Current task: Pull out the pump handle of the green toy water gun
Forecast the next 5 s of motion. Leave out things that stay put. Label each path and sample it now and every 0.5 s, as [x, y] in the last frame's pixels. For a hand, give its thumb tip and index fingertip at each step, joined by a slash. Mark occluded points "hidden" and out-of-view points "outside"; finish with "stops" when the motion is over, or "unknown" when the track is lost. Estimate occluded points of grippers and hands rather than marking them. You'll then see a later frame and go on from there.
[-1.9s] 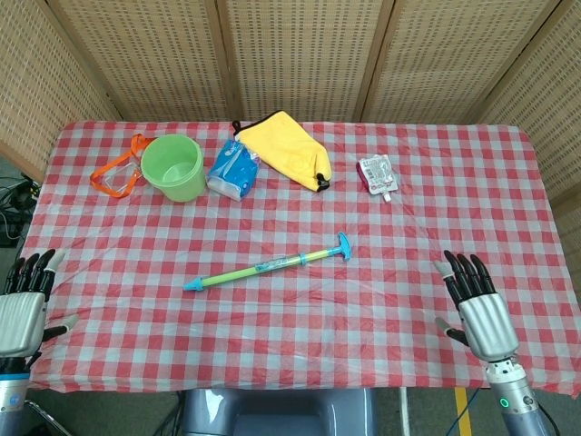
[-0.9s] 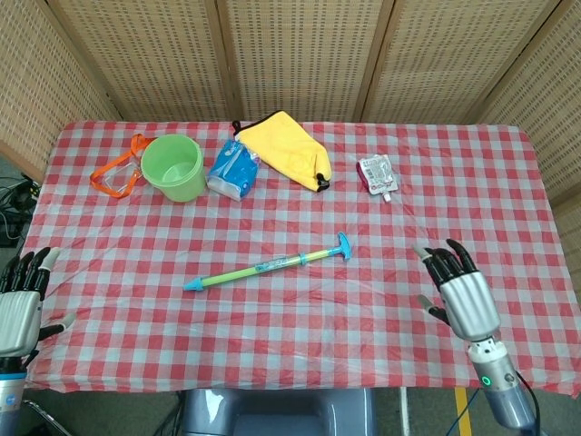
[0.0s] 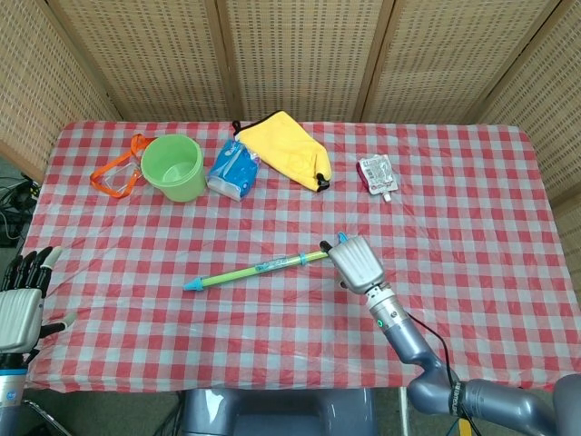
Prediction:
green toy water gun: [269, 266] [269, 266] [269, 266] [269, 267] [271, 269] [275, 272] [282, 268] [289, 263] [291, 263] [289, 255] [289, 247]
left robot hand: [75, 315]/[61, 248] [74, 313]/[58, 247] [72, 311]/[56, 245] [74, 311]/[58, 245] [76, 312]/[60, 246] [76, 312]/[62, 246] [82, 313]/[69, 247] [93, 311]/[82, 244] [119, 296]/[111, 231] [139, 290]/[138, 234] [172, 275]/[172, 236]
right robot hand: [340, 282]/[324, 250] [330, 278]/[315, 249] [326, 273]/[313, 248] [327, 267]/[316, 248] [329, 266]/[319, 250] [333, 265]/[323, 250] [342, 258]/[333, 242] [350, 251]/[342, 234] [351, 248]/[343, 231] [349, 244]/[343, 226] [350, 241]/[345, 222]

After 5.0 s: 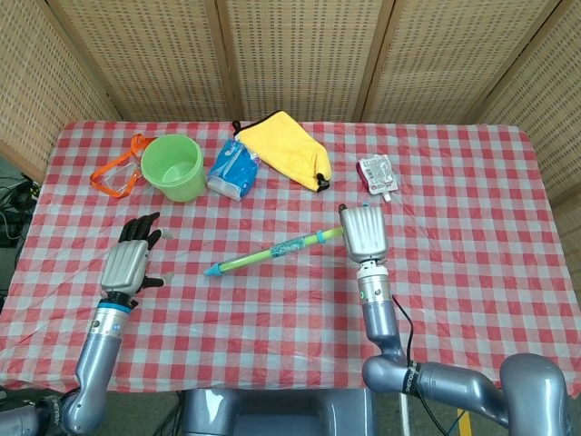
green toy water gun: [289, 247] [293, 243] [296, 241] [298, 240] [298, 241] [298, 242] [296, 239] [295, 237] [296, 234] [303, 231] [312, 229]
left robot hand: [172, 275]/[172, 236] [201, 272]/[200, 237] [222, 271]/[221, 239] [230, 270]/[231, 244] [235, 268]/[235, 246] [236, 266]/[235, 249] [228, 264]/[226, 249] [215, 263]/[213, 247] [203, 263]/[200, 246] [196, 263]/[193, 248] [196, 265]/[194, 250]
right robot hand: [350, 241]/[345, 222] [355, 237]/[351, 218] [359, 235]/[356, 217] [361, 235]/[359, 216] [361, 236]/[359, 217] [362, 237]/[360, 218] [365, 234]/[364, 215] [374, 230]/[374, 211] [390, 225]/[391, 206] [410, 220]/[413, 201] [425, 215]/[428, 195]

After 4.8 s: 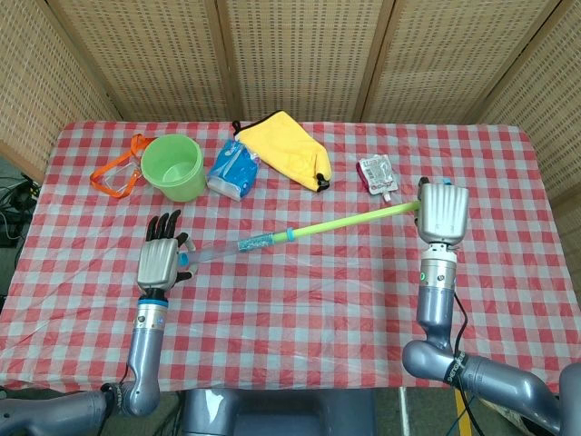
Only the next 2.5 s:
green toy water gun: [310, 230] [316, 229] [324, 230] [339, 232] [330, 235] [330, 235]
left robot hand: [196, 265]/[193, 250] [196, 264]/[194, 250] [195, 265]/[194, 243] [190, 267]/[188, 218] [178, 274]/[178, 214] [150, 289]/[151, 225]
right robot hand: [421, 216]/[424, 196] [431, 214]/[434, 194] [440, 218]/[444, 197] [454, 228]/[462, 201] [452, 242]/[461, 192] [434, 247]/[439, 184]

